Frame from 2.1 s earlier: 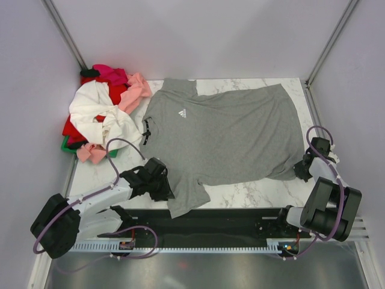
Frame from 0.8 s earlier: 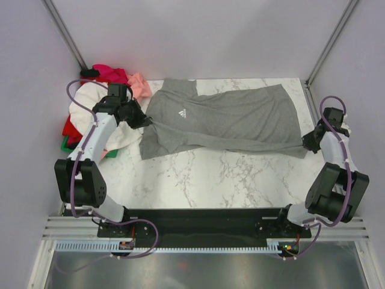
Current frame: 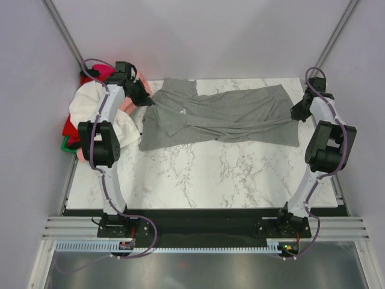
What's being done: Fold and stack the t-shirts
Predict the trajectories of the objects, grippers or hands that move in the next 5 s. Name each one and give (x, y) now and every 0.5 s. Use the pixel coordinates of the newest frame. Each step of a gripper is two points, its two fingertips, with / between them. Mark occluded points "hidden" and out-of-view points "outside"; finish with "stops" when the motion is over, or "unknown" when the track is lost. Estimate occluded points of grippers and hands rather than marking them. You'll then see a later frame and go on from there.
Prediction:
grey t-shirt: (219, 116) (219, 116) (219, 116) (219, 115) (219, 122) (220, 134) (217, 144) stops
robot's left gripper: (153, 104)/(153, 103) (141, 122)/(156, 112) (145, 152)/(157, 142) (152, 140)/(152, 140) (134, 128)/(134, 128) (130, 153)/(130, 153) (119, 156)/(130, 140) (137, 89)/(150, 80) (160, 99)/(171, 91) (169, 95)/(178, 88) (175, 95)/(175, 95)
robot's right gripper: (294, 118)/(294, 118) (292, 122)/(303, 134) (290, 138)/(297, 147) (294, 139)/(294, 139) (307, 143)/(307, 143) (311, 170)/(311, 170) (313, 155)/(319, 175) (291, 105)/(306, 118) (275, 107)/(292, 117) (277, 114)/(294, 124) (288, 115)/(302, 124)

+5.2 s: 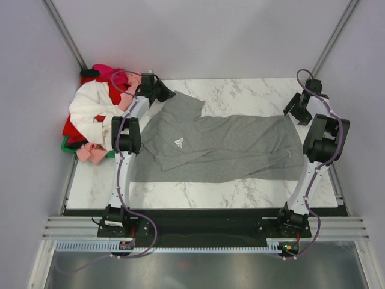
grey t-shirt: (217, 146) (217, 146) (217, 146) (217, 146) (217, 150) (217, 159) (217, 159) (217, 159) (219, 159) (221, 156) (221, 155)
robot's left gripper: (175, 95)/(175, 95) (175, 95)/(175, 95) (175, 94)/(175, 94) (168, 83)/(168, 83) (158, 102)/(158, 102) (137, 130)/(137, 130) (131, 148)/(131, 148) (126, 163)/(139, 150) (161, 157)/(177, 148) (189, 116)/(202, 107) (183, 91)/(196, 82)
robot's right gripper: (286, 115)/(299, 123) (284, 112)/(292, 118) (286, 115)/(286, 115) (286, 109)/(286, 109) (293, 119)/(293, 119) (299, 128)/(299, 128) (299, 138)/(299, 138) (285, 123)/(295, 136) (248, 146)/(261, 153) (217, 171)/(232, 177) (189, 130)/(208, 132)

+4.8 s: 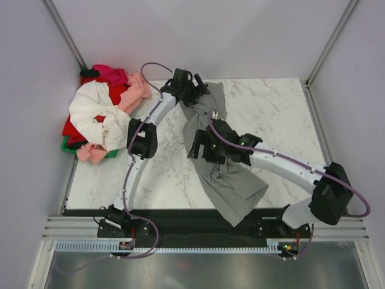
grey t-shirt: (221, 155) (219, 155) (219, 154) (224, 145) (224, 142) (219, 139) (207, 138) (207, 138) (207, 138) (208, 139) (209, 149)
robot's left gripper: (197, 102)/(209, 93) (146, 89)/(162, 80) (168, 170)/(185, 167) (197, 200)/(215, 201) (211, 197)/(224, 197) (207, 187)/(207, 187) (174, 202)/(189, 198) (172, 199)/(187, 195) (182, 198)/(187, 197) (188, 189)/(188, 189) (179, 207)/(179, 207)
robot's right gripper: (189, 155)/(207, 159) (187, 120)/(204, 120) (191, 118)/(207, 118) (205, 94)/(219, 99) (208, 98)/(223, 103) (242, 155)/(259, 162) (225, 183)/(241, 190) (209, 195)/(222, 201) (212, 199)/(212, 199) (222, 193)/(222, 193) (243, 200)/(243, 200)

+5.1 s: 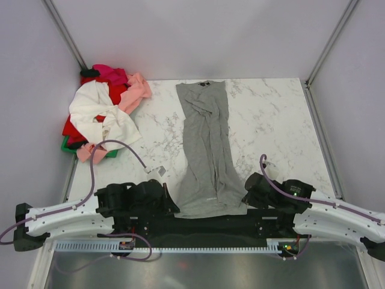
grey t-shirt: (209, 152) (206, 135) (207, 129) (207, 125) stops
robot's left gripper: (179, 210)/(179, 210) (184, 176)/(184, 176) (186, 137)/(186, 137) (188, 127)/(188, 127) (181, 120)/(188, 116) (174, 124)/(185, 120) (188, 165)/(196, 162) (191, 165)/(198, 162) (185, 167)/(197, 163) (181, 171)/(190, 168) (187, 167)/(194, 164)
robot's right gripper: (244, 201)/(244, 201) (233, 173)/(233, 173) (235, 139)/(235, 139) (230, 131)/(230, 131) (223, 119)/(237, 122) (221, 119)/(236, 123) (201, 142)/(214, 143) (197, 121)/(210, 122) (219, 110)/(233, 112) (230, 157)/(238, 160) (227, 157)/(231, 159)

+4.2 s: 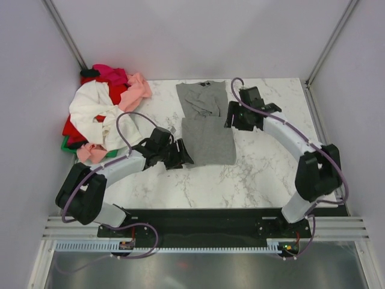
grey t-shirt: (206, 123) (206, 123) (206, 123) (205, 122) (205, 134) (205, 136) (204, 130) (202, 128) stops
robot's left gripper: (183, 166)/(193, 162) (183, 171)/(191, 168) (193, 164)/(193, 164) (188, 154)/(188, 154) (180, 178)/(180, 178) (181, 161)/(181, 161) (178, 130)/(178, 130) (178, 110)/(178, 110) (174, 110)/(185, 101) (164, 136)/(177, 128) (163, 168)/(175, 162)
robot's right gripper: (226, 126)/(239, 129) (227, 158)/(234, 160) (228, 158)/(228, 158) (233, 152)/(233, 152) (237, 172)/(237, 172) (240, 153)/(240, 153) (236, 125)/(236, 125) (227, 107)/(227, 107) (227, 101)/(239, 106) (215, 103)/(229, 109) (215, 112)/(222, 115)

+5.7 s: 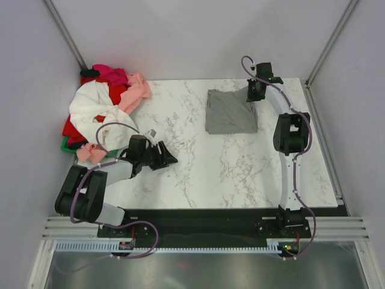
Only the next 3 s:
grey t-shirt: (232, 111) (256, 100) (269, 95) (273, 93) stops
robot's right gripper: (248, 101)/(248, 101) (274, 89)/(274, 89) (287, 76)/(287, 76) (297, 73)/(314, 74) (243, 48)/(265, 48) (196, 145)/(216, 140) (215, 163)/(235, 161)

